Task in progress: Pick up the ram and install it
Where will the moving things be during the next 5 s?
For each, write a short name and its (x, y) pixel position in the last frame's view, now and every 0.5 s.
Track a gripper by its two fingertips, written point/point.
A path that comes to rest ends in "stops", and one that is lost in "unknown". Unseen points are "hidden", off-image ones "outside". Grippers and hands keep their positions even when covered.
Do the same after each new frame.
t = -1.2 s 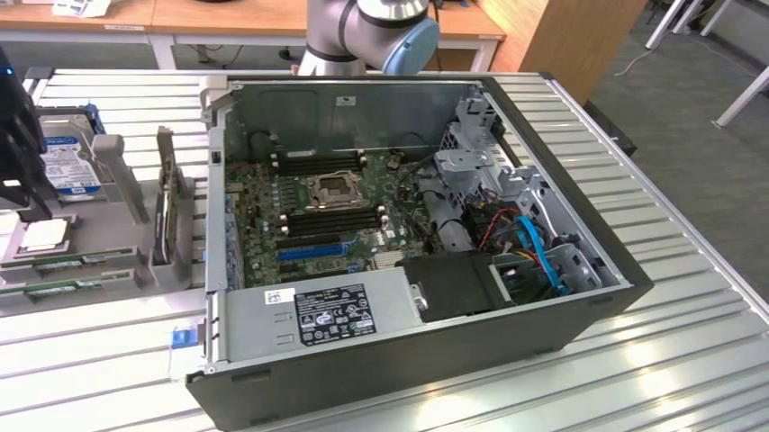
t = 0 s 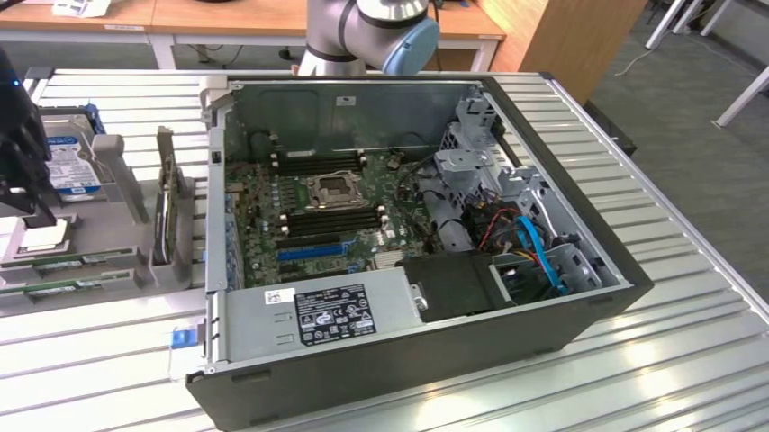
black robot gripper: (49, 226)/(58, 208) (51, 228)/(59, 210) (52, 230)/(60, 211) (54, 232)/(61, 213) (55, 234)/(63, 215) (56, 235)/(64, 216) (57, 236)/(65, 217) (57, 237)/(66, 218) stops

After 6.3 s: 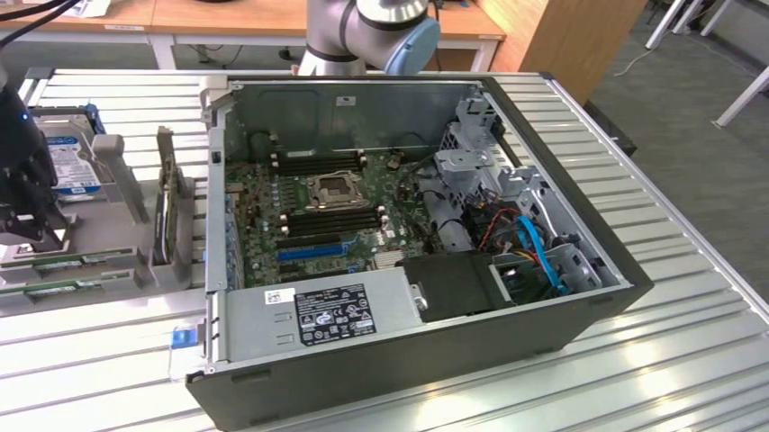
black robot gripper: (56, 247)/(64, 228) (56, 249)/(64, 229) (56, 250)/(64, 230) (56, 251)/(64, 231) (56, 253)/(64, 232) (57, 254)/(65, 234) (59, 256)/(66, 236) (60, 258)/(67, 239) (62, 260)/(69, 241) stops

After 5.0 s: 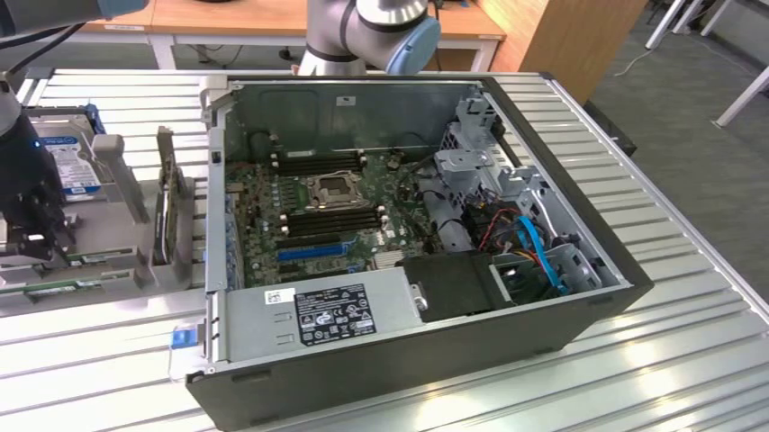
black robot gripper: (65, 264)/(72, 245) (66, 266)/(73, 246) (68, 267)/(74, 248) (69, 268)/(75, 249) (68, 269)/(75, 250) (68, 272)/(75, 251) (67, 273)/(74, 253) (66, 275)/(73, 254) (67, 275)/(74, 255) stops

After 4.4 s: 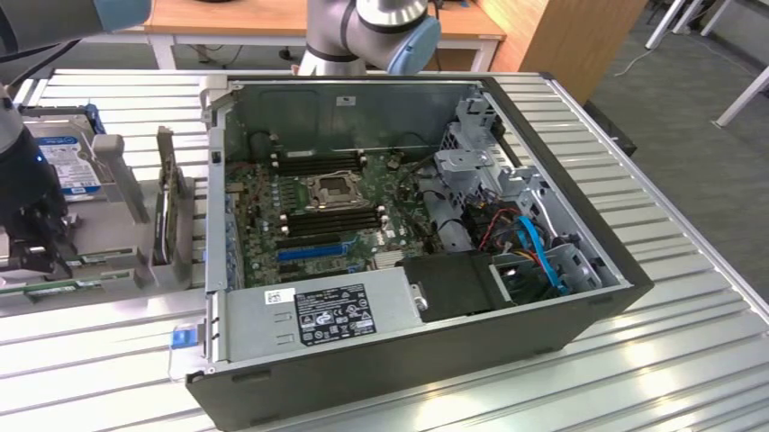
black robot gripper: (67, 276)/(75, 257) (70, 278)/(77, 259) (71, 280)/(78, 261) (72, 282)/(79, 262) (73, 283)/(79, 264) (74, 284)/(80, 265) (75, 286)/(81, 267) stops

